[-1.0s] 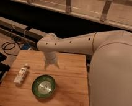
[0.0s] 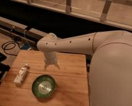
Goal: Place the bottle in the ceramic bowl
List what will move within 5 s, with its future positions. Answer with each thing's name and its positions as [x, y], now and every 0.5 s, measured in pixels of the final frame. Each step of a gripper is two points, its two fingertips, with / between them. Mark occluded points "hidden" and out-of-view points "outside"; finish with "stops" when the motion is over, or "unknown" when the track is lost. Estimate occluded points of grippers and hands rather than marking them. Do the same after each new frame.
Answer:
robot's right gripper: [46, 71]/[59, 69] [46, 71]/[59, 69] [46, 70]/[59, 69] [40, 68]/[53, 66] [24, 68]/[37, 64] [24, 68]/[38, 64] [22, 69]/[35, 65] [15, 72]/[27, 67] [18, 75]/[29, 70] [17, 78]/[29, 73] [20, 78]/[26, 76]

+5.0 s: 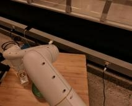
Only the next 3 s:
small bottle with white label: [23, 75] [22, 72] [26, 72] [32, 75] [37, 77] [39, 81] [41, 83]
robot's right gripper: [20, 78]/[26, 76] [22, 74]/[23, 74] [24, 67]/[25, 67] [30, 69]/[31, 68] [38, 76]/[39, 76] [39, 81]/[42, 80] [34, 83]/[47, 78]

